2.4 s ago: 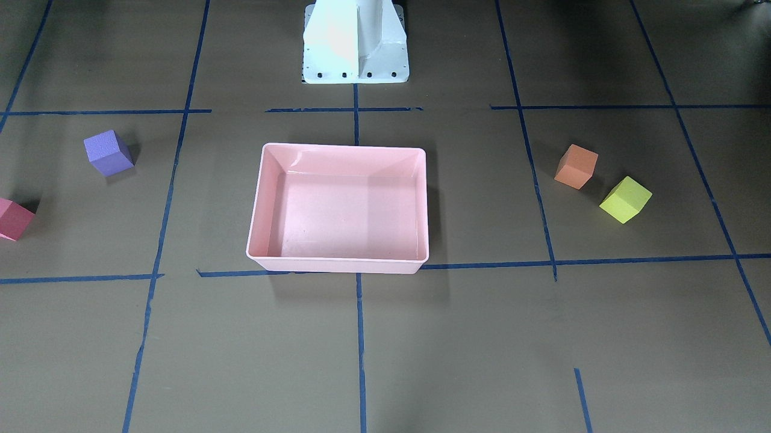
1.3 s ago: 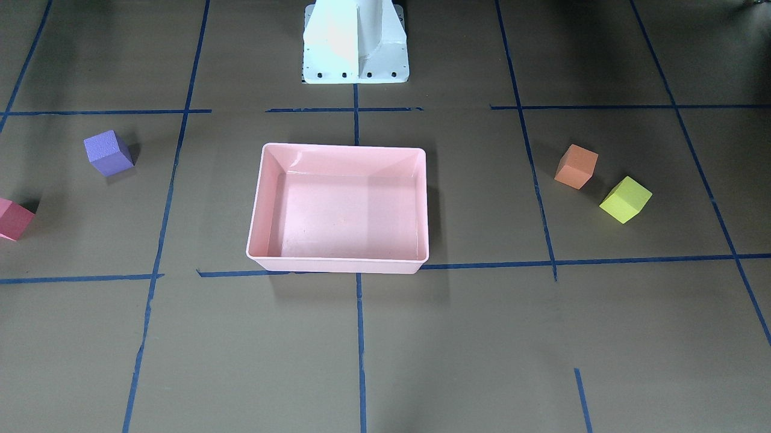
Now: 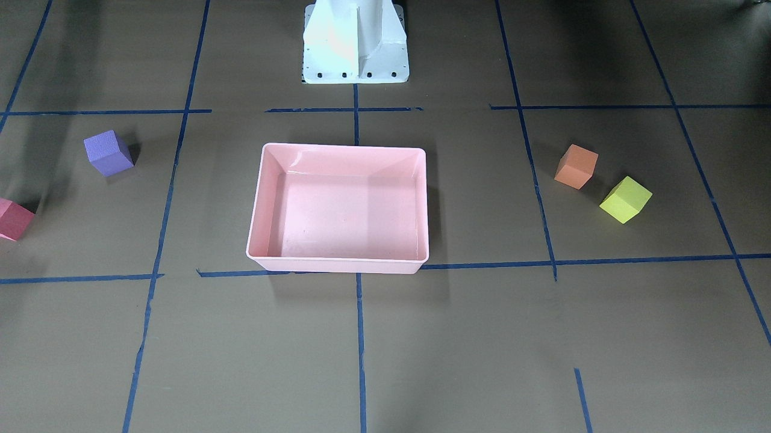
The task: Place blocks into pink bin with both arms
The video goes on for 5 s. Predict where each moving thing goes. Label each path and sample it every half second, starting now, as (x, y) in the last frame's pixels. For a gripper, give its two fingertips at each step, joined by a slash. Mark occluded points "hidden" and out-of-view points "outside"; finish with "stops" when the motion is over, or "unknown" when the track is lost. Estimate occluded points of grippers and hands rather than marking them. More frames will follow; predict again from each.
red block: (12, 219) (10, 216) (9, 214) (21, 212) (39, 210) (58, 208) (170, 195) (286, 181) (311, 204) (326, 223) (326, 223)
robot's left gripper: outside outside outside outside outside outside outside outside outside/(768, 123) (765, 159)/(717, 136) (726, 173)/(682, 148)
robot's right gripper: outside (7, 214)/outside (17, 214)/outside (23, 213)/outside (27, 210)/outside (78, 207)/(42, 208) (192, 183)/(155, 185) (309, 175)/(273, 174) (327, 172)/(273, 170) (255, 188)/(194, 190) (99, 197)/(30, 210)

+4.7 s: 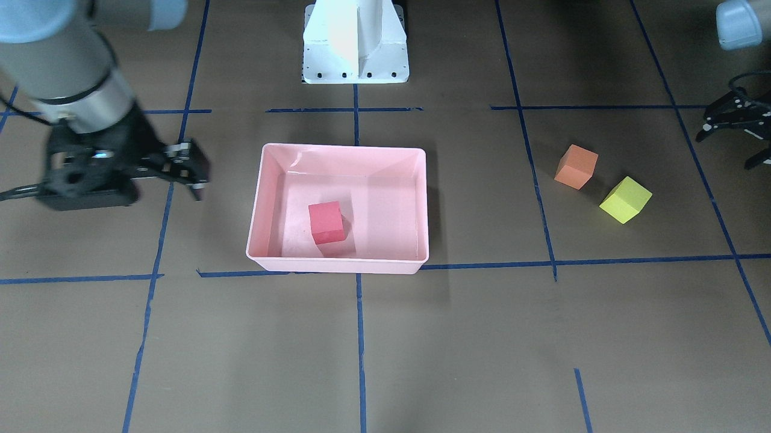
yellow block: (625, 200) (625, 200) (625, 200) (624, 199) (621, 199) (617, 200) (618, 217) (590, 226) (491, 203) (406, 193) (395, 194)
robot's left gripper: (743, 166)/(698, 141) (713, 185)/(670, 161) (686, 204)/(646, 181) (659, 202)/(623, 179) (637, 200)/(603, 177) (618, 208)/(596, 191) (637, 225)/(612, 209) (614, 245)/(584, 233) (488, 197)/(455, 191) (415, 166)/(365, 164) (425, 165)/(375, 162)
robot's right gripper: (197, 195)/(133, 201) (47, 193)/outside (10, 186)/outside (8, 185)/outside (7, 186)/outside (6, 186)/outside (1, 183)/outside outside outside outside (56, 156)/(2, 173)

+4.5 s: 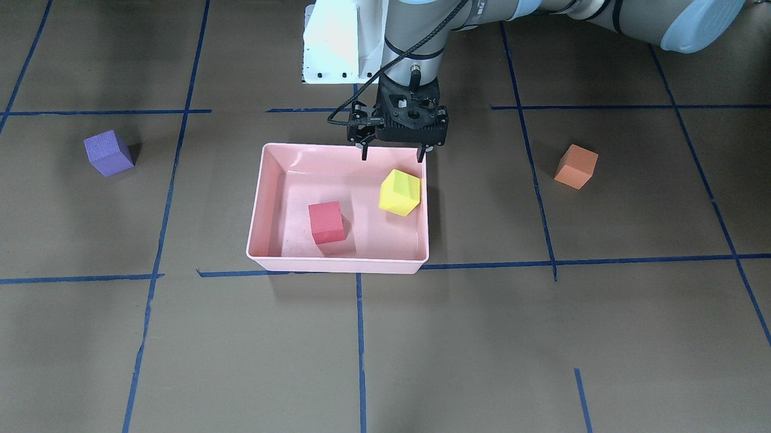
purple block: (108, 153) (108, 153) (108, 153) (109, 153) (113, 153) (116, 154) (136, 153) (198, 149) (260, 145) (288, 167) (307, 185)
robot's left gripper: (415, 165)/(364, 163) (426, 165)/(376, 163) (432, 167)/(382, 165) (437, 167)/(387, 164) (436, 165)/(386, 161) (436, 160)/(385, 156) (476, 165)/(425, 156) (558, 168)/(510, 152) (616, 161)/(572, 141) (629, 159)/(585, 139) (630, 162)/(587, 142)
robot's right gripper: outside (61, 156)/(7, 172) (105, 145)/(59, 159) (118, 138)/(74, 151) (123, 143)/(81, 155) (125, 146)/(98, 155) (146, 151)/(117, 159) (211, 150)/(179, 154) (281, 139)/(247, 139) (316, 142)/(275, 139) (290, 149)/(237, 147)

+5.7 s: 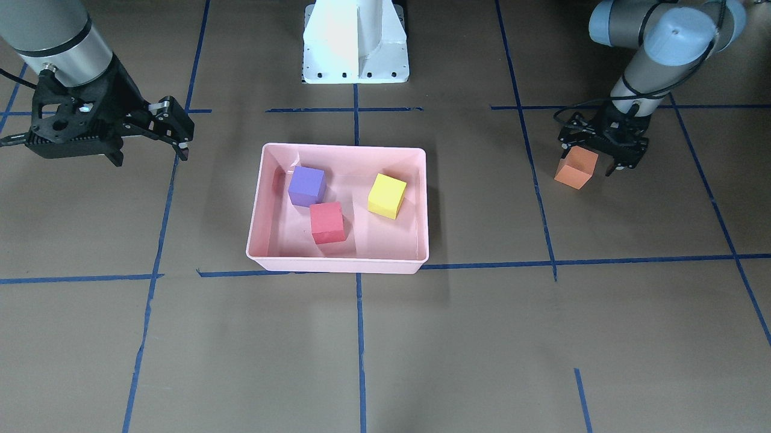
orange block: (576, 166) (576, 167) (574, 166) (568, 161) (520, 163) (448, 170) (377, 176) (367, 224) (365, 243) stops
robot's left gripper: (604, 175)/(564, 159) (593, 185)/(555, 170) (588, 184)/(552, 170) (572, 175)/(549, 165) (550, 169)/(525, 159) (478, 161)/(448, 155) (389, 183)/(355, 182) (419, 184)/(368, 180) (555, 200)/(503, 187) (735, 200)/(678, 184) outside
robot's right gripper: (186, 156)/(127, 162) (177, 157)/(118, 163) (174, 159)/(115, 165) (170, 160)/(110, 166) (114, 165)/(51, 176) (26, 156)/outside outside outside outside outside outside

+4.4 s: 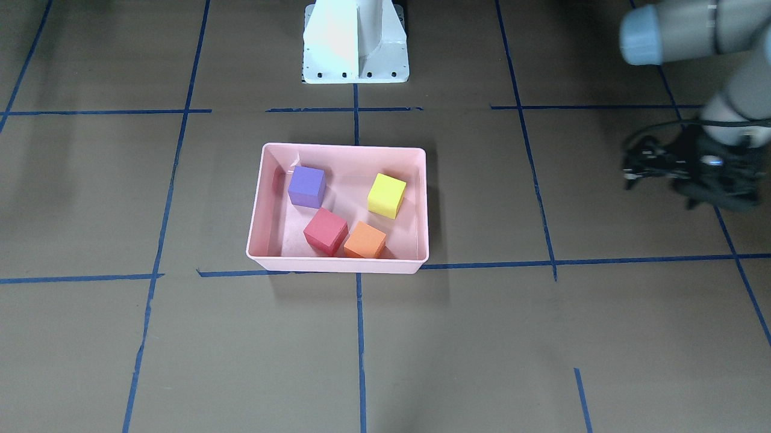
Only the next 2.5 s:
robot's left gripper: (683, 207)/(627, 190) outside/(769, 145) outside outside stops

